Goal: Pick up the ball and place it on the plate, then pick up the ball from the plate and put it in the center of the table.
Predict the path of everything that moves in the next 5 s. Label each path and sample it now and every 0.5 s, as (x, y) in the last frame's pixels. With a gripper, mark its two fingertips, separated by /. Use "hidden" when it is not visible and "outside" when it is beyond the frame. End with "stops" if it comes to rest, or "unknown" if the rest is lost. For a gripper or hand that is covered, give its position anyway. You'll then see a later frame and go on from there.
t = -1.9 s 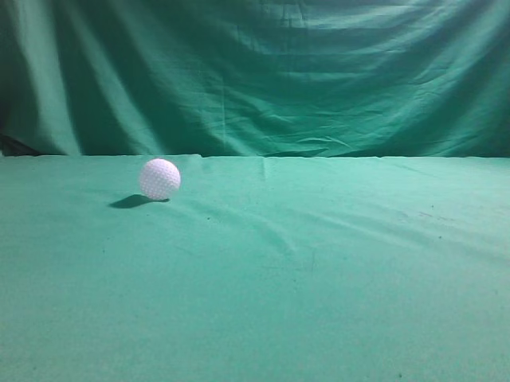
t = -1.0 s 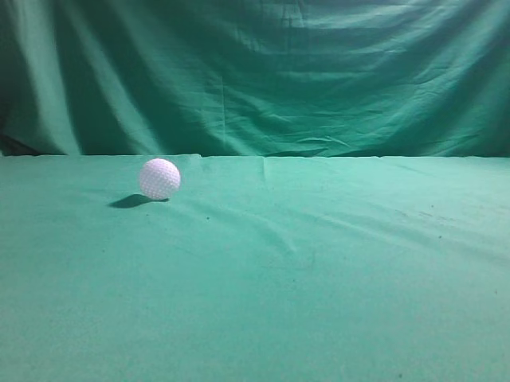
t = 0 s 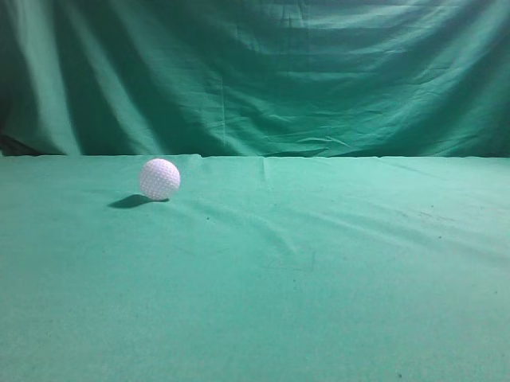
white dimpled ball: (159, 179) (159, 179) (159, 179) (159, 179) (159, 179) (159, 179) (153, 156) (138, 98) (60, 30) hidden hidden
left gripper: outside outside outside (77, 71)/(88, 67) (138, 146)/(157, 145) (138, 171)/(181, 173) (134, 165)/(188, 168) (123, 113)/(168, 113) (52, 49)/(76, 49) outside outside

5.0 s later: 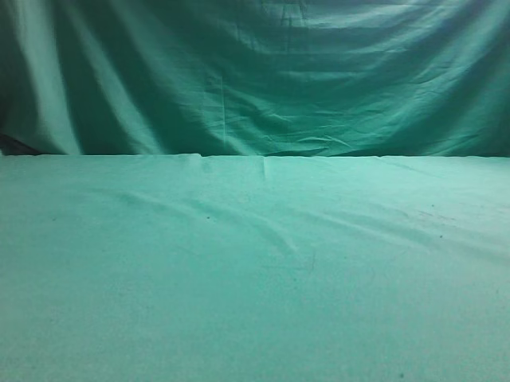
white dimpled ball: hidden hidden hidden hidden (183, 206) (320, 219) (406, 230) (443, 237) (456, 239) stops

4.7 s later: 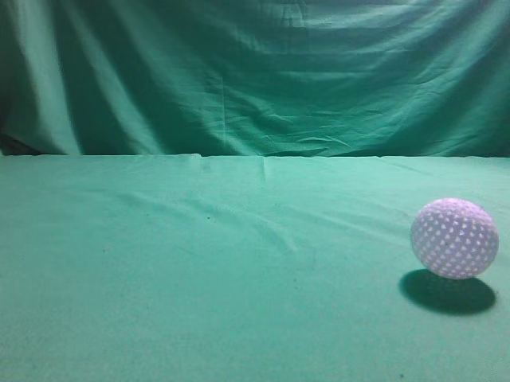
white dimpled ball: (454, 239) (454, 239) (454, 239) (456, 241) (488, 241) (341, 84) (218, 91) (171, 139) (151, 175) stops
right gripper: outside outside (414, 272)/(502, 242) (400, 262)/(458, 237) (451, 270)/(496, 246) (307, 99)/(362, 84) (192, 102)/(237, 98) (143, 150)/(192, 145) (129, 158)/(176, 152) (162, 60)/(178, 63) outside

